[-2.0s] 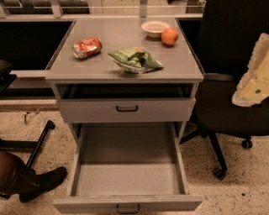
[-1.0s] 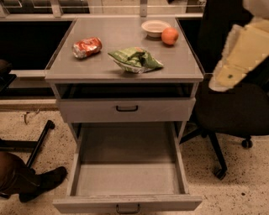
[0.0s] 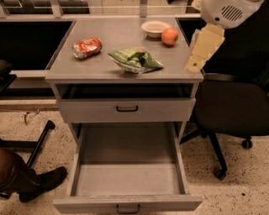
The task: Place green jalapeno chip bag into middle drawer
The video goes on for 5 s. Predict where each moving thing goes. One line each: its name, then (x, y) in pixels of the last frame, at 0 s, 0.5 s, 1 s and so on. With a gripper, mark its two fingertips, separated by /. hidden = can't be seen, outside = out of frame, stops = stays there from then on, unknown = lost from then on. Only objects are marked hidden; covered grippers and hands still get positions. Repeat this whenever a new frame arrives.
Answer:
robot gripper: (189, 76)/(185, 70) (181, 73)/(177, 67) (173, 67)/(171, 62) (162, 65)/(160, 59) (158, 66)/(156, 59) (150, 69)/(151, 58) (143, 72)/(145, 57) (139, 74)/(142, 56) (135, 75)/(138, 56) (135, 68)/(137, 61) (140, 69)/(141, 64)

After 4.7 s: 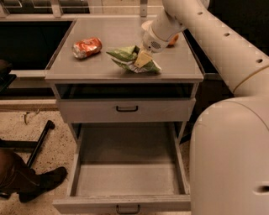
green jalapeno chip bag: (134, 60) (139, 63) (140, 70) (138, 82) (136, 91) (137, 104) (138, 118) (140, 130) (142, 142) (143, 152) (143, 155)
robot gripper: (135, 67)/(137, 62) (142, 69)/(142, 65) (143, 77)/(143, 72) (141, 89)/(141, 83) (139, 98)/(140, 92) (140, 109)/(141, 103) (141, 123)/(142, 117) (142, 135)/(143, 129) (144, 146)/(145, 140) (145, 156)/(146, 150) (145, 159)/(147, 153)

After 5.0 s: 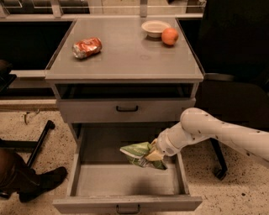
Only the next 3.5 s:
green jalapeno chip bag: (143, 155) (138, 160) (133, 165) (129, 168) stops
robot gripper: (145, 159)/(147, 153) (140, 164)/(141, 159) (134, 168)/(136, 163) (131, 171)/(132, 166) stops

